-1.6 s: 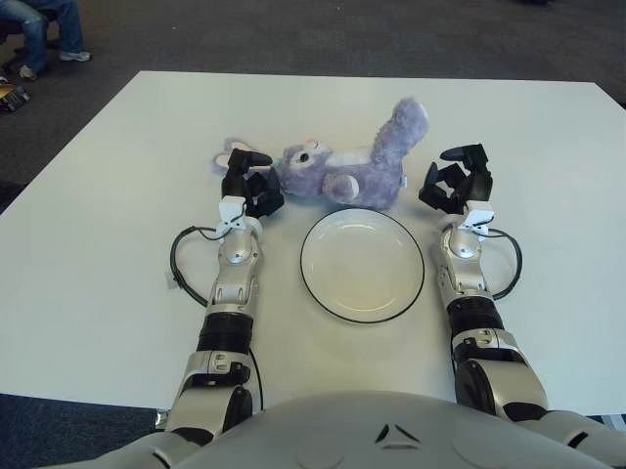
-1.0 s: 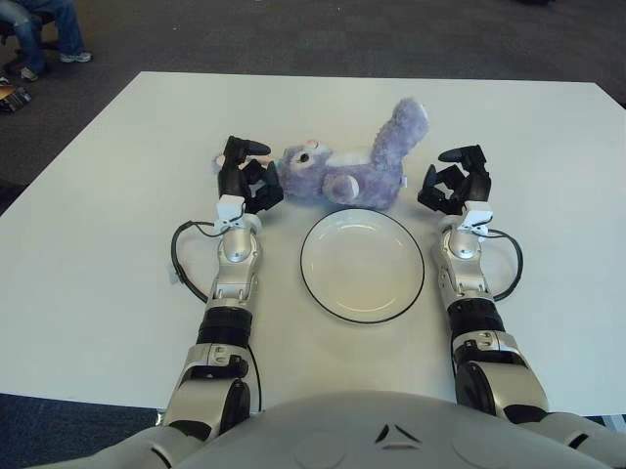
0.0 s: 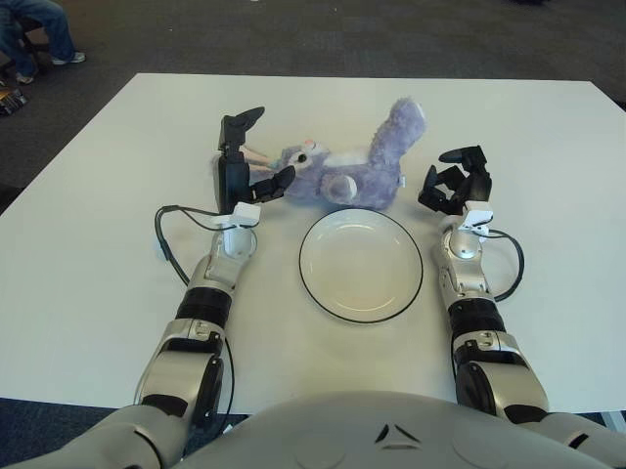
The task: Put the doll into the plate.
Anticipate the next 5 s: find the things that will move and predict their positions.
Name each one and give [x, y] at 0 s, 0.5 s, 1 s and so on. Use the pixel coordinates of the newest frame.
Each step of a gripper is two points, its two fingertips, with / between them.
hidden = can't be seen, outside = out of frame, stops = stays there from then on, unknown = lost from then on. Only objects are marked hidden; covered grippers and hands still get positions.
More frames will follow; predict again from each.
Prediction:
left gripper: [292, 168]/[263, 108] [289, 186]/[255, 110] [284, 200]/[250, 110] [277, 198]/[257, 105] [281, 204]/[272, 113] [289, 205]/[290, 114] [299, 202]/[305, 111] [305, 205]/[314, 118] [312, 208]/[323, 127] [315, 206]/[327, 128] [318, 202]/[331, 126]

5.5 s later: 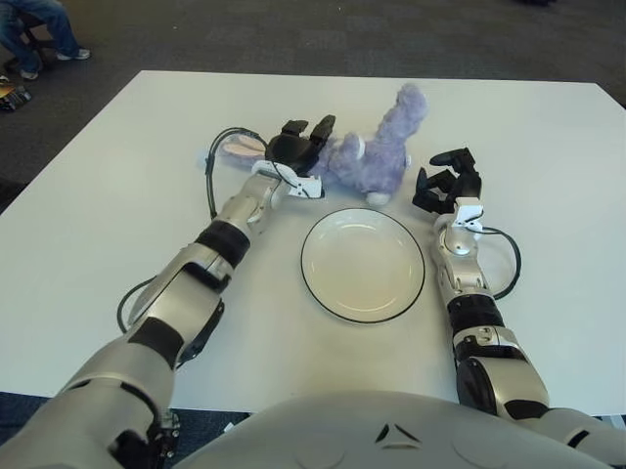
purple plush rabbit doll: [348, 156] [351, 149] [351, 149] [352, 150] [352, 151] [352, 151] [351, 151] [348, 148] stops
left gripper: [324, 193]/[334, 116] [326, 186]/[339, 114] [325, 189]/[338, 128] [324, 188]/[338, 130] [323, 187]/[338, 133] [324, 186]/[338, 133] [326, 186]/[336, 132] [328, 183]/[333, 130] [326, 179]/[329, 126] [321, 177]/[326, 123] [319, 178]/[326, 121]

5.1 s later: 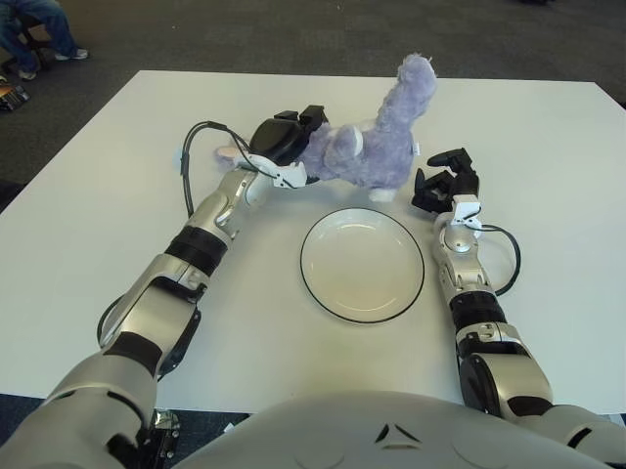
purple plush rabbit doll: [346, 145] [349, 145] [352, 159] [356, 180] [355, 210] [357, 228] [359, 237] [364, 243] [369, 248] [373, 247] [374, 244]
left gripper: [319, 179]/[327, 121] [316, 178]/[330, 118] [316, 193]/[333, 133] [312, 213]/[335, 150] [310, 237]/[335, 177] [309, 250]/[338, 192] [309, 256]/[341, 198] [312, 260]/[345, 203] [315, 262]/[351, 207] [318, 260]/[354, 206] [321, 258]/[356, 203]

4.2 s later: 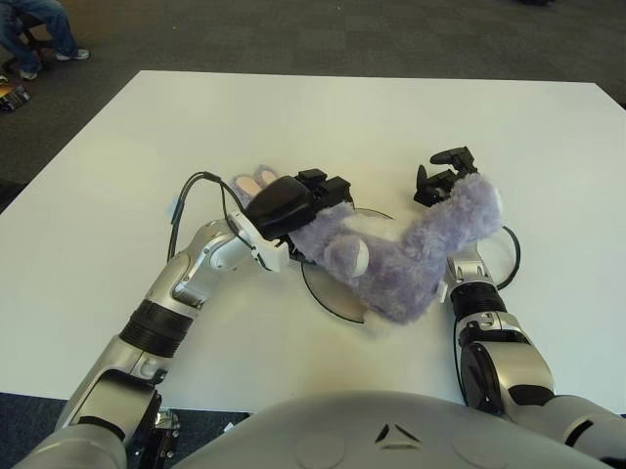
left gripper: [316, 262]/[353, 208] [319, 259]/[355, 205] [322, 257]/[357, 202] [326, 254]/[359, 199] [324, 254]/[361, 195] [321, 254]/[363, 191] [321, 255]/[366, 181] [322, 260]/[366, 168] [317, 253]/[359, 159] [298, 222]/[329, 138] [280, 195]/[303, 121]

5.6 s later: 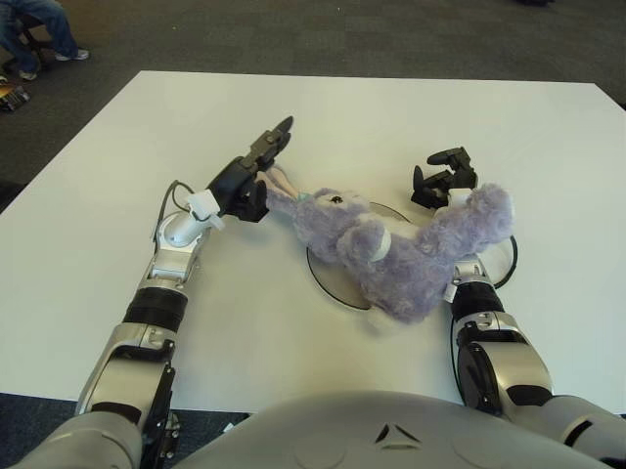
left gripper: [262, 182]/[291, 117] [251, 169]/[268, 123] [239, 156]/[245, 129] [241, 151]/[242, 139] [246, 156]/[247, 148] [246, 158]/[247, 152] stops

